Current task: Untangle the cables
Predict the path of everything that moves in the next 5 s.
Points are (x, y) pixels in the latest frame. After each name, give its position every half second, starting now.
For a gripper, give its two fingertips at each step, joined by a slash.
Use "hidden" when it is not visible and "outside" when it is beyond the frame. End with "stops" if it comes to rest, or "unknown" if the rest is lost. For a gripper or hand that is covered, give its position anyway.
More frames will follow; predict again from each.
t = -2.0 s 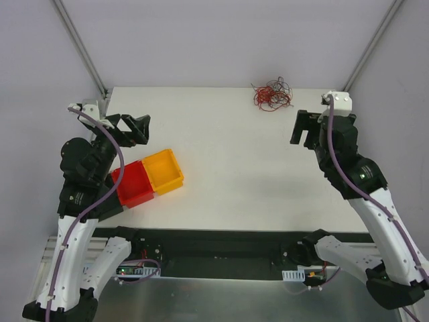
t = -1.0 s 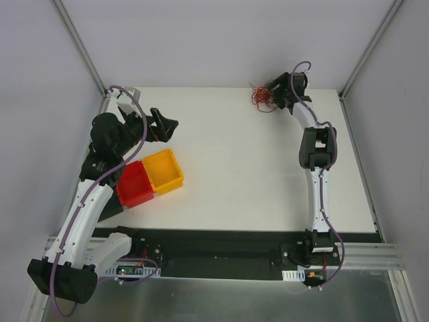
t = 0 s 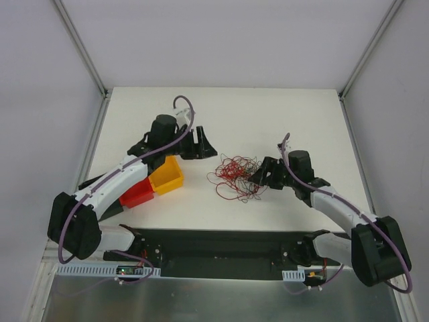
thin red cable: (233, 172) (230, 172) (229, 173) (228, 174) (230, 171) (232, 167) (232, 162) (232, 157) (230, 155) (229, 159) (256, 135)
thick red cable: (232, 182) (230, 182) (228, 183) (227, 185) (230, 182) (239, 178) (257, 174) (275, 170) (287, 167) stops
long curly red cable: (237, 173) (235, 173) (235, 174) (234, 176) (236, 174) (247, 171) (267, 169) (287, 166) (303, 161) stops
thin black cable: (246, 181) (243, 183) (242, 184) (241, 186) (243, 183) (253, 179) (270, 177) (287, 175) (301, 172) stops
robot's left gripper: (204, 152)/(216, 152) (205, 172)/(214, 171) (201, 181)/(216, 179) (202, 180)/(214, 180) (212, 184)/(213, 184) (199, 132)/(199, 132) (181, 113)/(182, 114) (166, 103)/(167, 104) (189, 128)/(190, 129) (186, 137)/(187, 137) (203, 153)/(204, 153)
robot's right gripper: (249, 179)/(260, 181) (238, 178)/(250, 179) (233, 183)/(245, 183) (233, 183)/(245, 183) (226, 180)/(240, 179) (262, 165)/(275, 169) (303, 163)/(318, 171) (301, 150)/(319, 158) (275, 176)/(285, 189) (272, 168)/(272, 168) (296, 77)/(296, 77)

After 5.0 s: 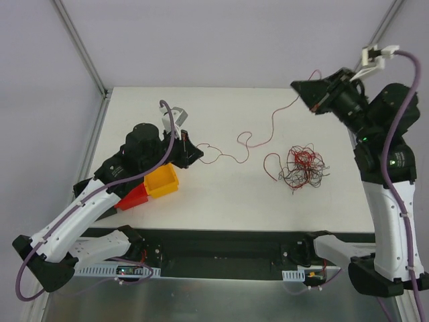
thin red cable: (258, 133) (245, 154) (238, 168) (233, 180) (234, 181) (237, 184) (242, 187) (251, 192) (258, 197) (247, 199) (245, 199)
robot's left gripper: (203, 152)/(203, 152) (213, 166)/(214, 166) (220, 169)/(226, 170) (215, 171)/(235, 175) (223, 179)/(239, 188) (230, 190)/(231, 190) (231, 172)/(231, 172) (247, 185)/(248, 186) (247, 187)/(258, 198) (246, 184)/(258, 198) (243, 184)/(256, 200)
robot's right gripper: (292, 83)/(292, 83) (238, 165)/(238, 165) (232, 184)/(243, 184) (254, 170)/(268, 169) (264, 175)/(279, 174) (263, 176)/(278, 176) (261, 177)/(277, 177) (264, 173)/(280, 173) (271, 170)/(288, 170) (274, 171)/(291, 172) (275, 171)/(292, 172)

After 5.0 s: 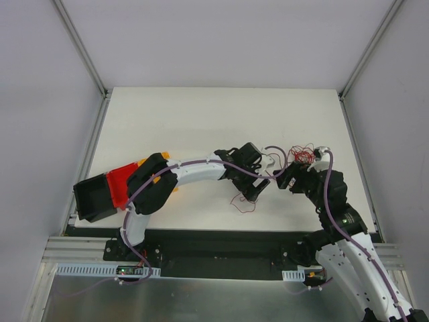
thin red cable: (245, 199) (222, 188) (196, 174) (170, 161) (161, 167) (158, 173) (159, 176) stops
thick red cable: (288, 166) (288, 166) (288, 166) (288, 166) (288, 166) (288, 166) (288, 166) (288, 166) (291, 158) (295, 145) (299, 131)
long curly red cable: (306, 163) (306, 163) (306, 163) (306, 163) (306, 163) (306, 163) (306, 163) (306, 163) (306, 160) (306, 155) (307, 151)
thin black cable: (303, 172) (303, 172) (303, 172) (303, 172) (303, 172) (303, 172) (303, 172) (303, 172) (300, 169) (296, 164) (291, 159)
robot's left gripper: (243, 184)/(255, 200) (233, 181)/(234, 181) (174, 137)/(175, 137) (164, 149)/(165, 149) (157, 155)/(157, 154) (151, 171)/(151, 171) (159, 172)/(161, 171) (152, 169)/(172, 160) (175, 169)/(192, 166) (181, 170)/(195, 168) (181, 170)/(196, 168)
robot's right gripper: (275, 171)/(292, 172) (273, 173)/(290, 174) (269, 173)/(285, 174) (267, 174)/(283, 175) (268, 174)/(283, 175) (267, 174)/(282, 176) (265, 175)/(280, 177) (266, 175)/(282, 178) (282, 164)/(298, 168) (284, 156)/(289, 157) (307, 127)/(307, 127)

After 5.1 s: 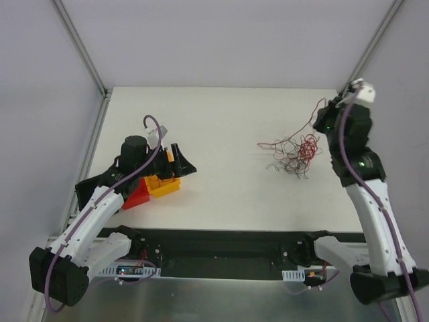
thick red cable: (300, 129) (327, 121) (303, 93) (262, 182) (245, 171) (238, 176) (240, 177) (243, 177) (242, 178) (237, 181) (233, 178)
thin black cable: (290, 158) (281, 144) (278, 140) stops
robot's left gripper: (181, 170)/(196, 168) (182, 170)/(197, 168) (181, 171)/(196, 170) (187, 170)/(202, 170) (189, 173)/(203, 173) (199, 183)/(214, 180) (212, 182)/(225, 181) (214, 185)/(231, 183) (221, 189)/(239, 184) (229, 187)/(241, 183) (229, 186)/(230, 185)
robot's right gripper: (321, 111)/(321, 111) (328, 91)/(328, 91) (328, 72)/(328, 72) (262, 148)/(262, 148) (244, 151)/(244, 151) (240, 183)/(240, 183) (239, 180)/(251, 179) (260, 170)/(279, 172) (264, 176)/(265, 176) (248, 184)/(248, 184) (241, 183)/(241, 183)

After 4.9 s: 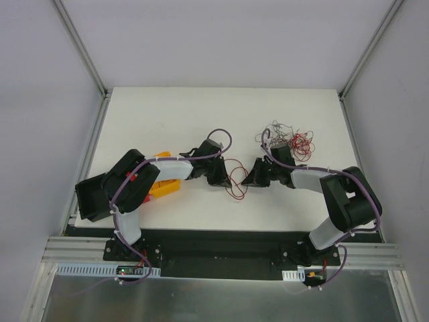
thick red cable: (235, 179) (230, 176) (221, 178) (219, 184) (219, 186) (221, 188) (213, 188) (192, 182) (172, 177) (160, 175) (161, 176)
robot's left gripper: (231, 186)/(232, 185) (224, 173)/(225, 173) (215, 169)/(216, 169) (209, 185)/(223, 186) (205, 176)/(222, 179) (214, 175)/(216, 175) (202, 163)/(203, 164) (156, 138)/(157, 138) (143, 145)/(144, 145) (135, 149)/(136, 149) (147, 159)/(148, 159)
robot's right gripper: (242, 183)/(242, 183) (235, 181)/(243, 182) (242, 177)/(254, 176) (239, 182)/(251, 182) (234, 183)/(244, 183) (233, 184)/(243, 184) (241, 175)/(252, 176) stops

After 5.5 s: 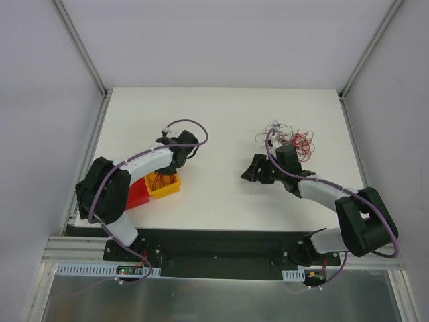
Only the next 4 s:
long curly red cable: (301, 145) (301, 145) (301, 145) (300, 145) (299, 146) (298, 146) (295, 146) (294, 137) (279, 137)
thin black cable: (278, 140) (278, 140) (278, 140) (278, 140) (278, 140) (277, 139) (275, 142) (276, 152) (265, 160)
robot's left gripper: (155, 172)/(156, 172) (147, 166)/(164, 167) (148, 150)/(173, 152) (158, 157)/(182, 164) (162, 156)/(184, 165) (162, 157)/(184, 164) (164, 158)/(186, 165) (202, 157)/(216, 159) (224, 163)/(237, 161)
robot's right gripper: (242, 176)/(253, 177) (243, 175)/(253, 176) (259, 168)/(271, 172) (302, 143)/(312, 150) (300, 139)/(304, 142) (291, 137)/(294, 140) (297, 127)/(297, 127) (304, 112)/(304, 112) (281, 105)/(281, 105)

